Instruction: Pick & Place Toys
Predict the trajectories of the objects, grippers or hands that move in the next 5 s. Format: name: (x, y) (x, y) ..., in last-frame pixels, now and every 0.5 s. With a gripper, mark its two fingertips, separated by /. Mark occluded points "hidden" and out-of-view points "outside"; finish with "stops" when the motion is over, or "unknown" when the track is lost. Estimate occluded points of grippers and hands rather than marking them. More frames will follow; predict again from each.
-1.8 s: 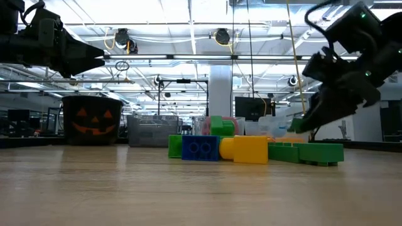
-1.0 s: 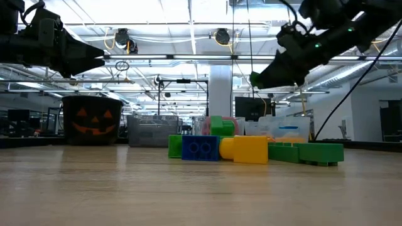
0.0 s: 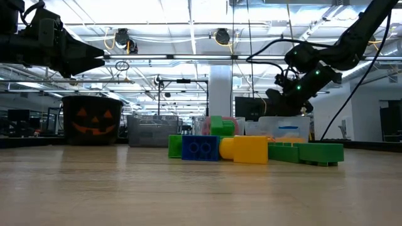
blue block: hidden hidden hidden hidden hidden hidden (283, 144) (283, 144) (284, 144) (282, 137) (270, 106)
light green block: (222, 127) (222, 127) (222, 127) (222, 129) (221, 134) (222, 139) (223, 144) stops
robot's right gripper: (271, 117)/(281, 118) (255, 94)/(264, 99) (250, 93)/(251, 100) (254, 132)/(256, 132) (263, 143)/(263, 143) (266, 126)/(265, 128) (276, 110)/(275, 112) (290, 127)/(285, 126) (284, 140)/(279, 139) (283, 145)/(279, 144) (275, 118)/(272, 120)

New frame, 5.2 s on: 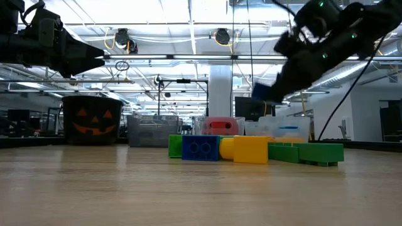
blue block: (266, 94) (262, 88) (263, 110) hidden hidden hidden hidden hidden hidden hidden hidden
long green block: (283, 153) (283, 153) (283, 153) (283, 153) (283, 153) (283, 153) (283, 152) (286, 150) (291, 149) stops
robot's right gripper: (265, 93)/(265, 96) (259, 84)/(266, 85) (266, 112)/(276, 112) (263, 109)/(274, 110) (243, 77)/(247, 87) (310, 70)/(285, 94) (311, 119)/(283, 125) (319, 127)/(300, 128) (320, 105)/(306, 110) (339, 129)/(320, 130) (331, 129)/(319, 130)

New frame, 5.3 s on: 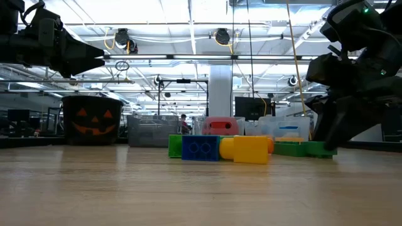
dark green block: (320, 149) (271, 86) (250, 72) (270, 111) (274, 118) hidden hidden hidden hidden hidden hidden
robot's right gripper: (326, 130)/(319, 130) (270, 65)/(267, 67) (255, 76)/(257, 77) (276, 112)/(279, 112) (276, 115)/(280, 115) (261, 102)/(267, 104) (277, 96)/(270, 103) (310, 129)/(301, 132) (292, 116)/(290, 114) (295, 129)/(301, 128) (299, 142)/(300, 141)

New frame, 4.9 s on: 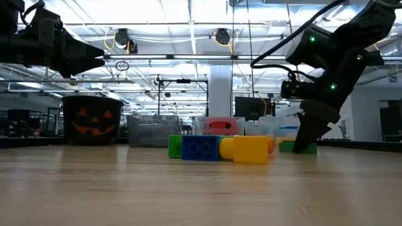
long green block: (298, 148) (294, 137) (291, 126) (283, 114) (271, 106) (266, 103) (266, 107) (270, 116) hidden hidden hidden
robot's right gripper: (301, 143)/(303, 142) (299, 142)/(298, 141) (290, 116)/(289, 118) (280, 105)/(280, 107) (271, 100)/(271, 102) (258, 95)/(260, 96) (269, 105)/(273, 106) (273, 119)/(277, 119) (275, 117)/(282, 115) (264, 104)/(272, 103) (250, 81)/(250, 88)

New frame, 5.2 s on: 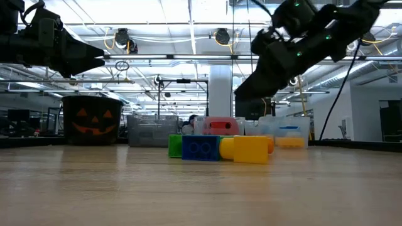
orange block: (260, 145) (253, 139) (247, 134) (243, 135) (241, 135) (239, 135) (241, 134) (242, 134) (242, 134) (242, 134) (241, 107)
robot's right gripper: (241, 89)/(242, 96) (253, 129)/(248, 132) (274, 142)/(263, 141) (257, 121)/(250, 123) (253, 115)/(246, 117) (244, 126)/(237, 126) (250, 123)/(241, 125) (250, 124)/(241, 125) (252, 125)/(239, 123) (252, 127)/(241, 125) (242, 105)/(237, 105)

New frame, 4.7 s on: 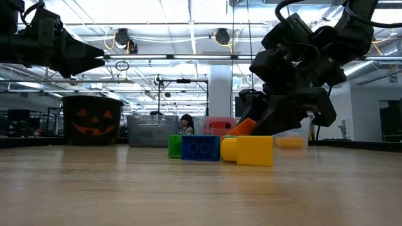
orange block: (242, 134) (239, 90) (255, 93) (266, 115) (271, 115) (276, 112) (276, 118) (273, 124) (270, 129) stops
robot's right gripper: (251, 126)/(242, 125) (236, 79)/(235, 80) (252, 78)/(255, 78) (265, 110)/(268, 109) (272, 107)/(275, 106) (276, 103)/(278, 103) (276, 106)/(280, 105) (274, 101)/(282, 100) (252, 70)/(254, 77) (245, 92)/(239, 98) (241, 129)/(236, 130)

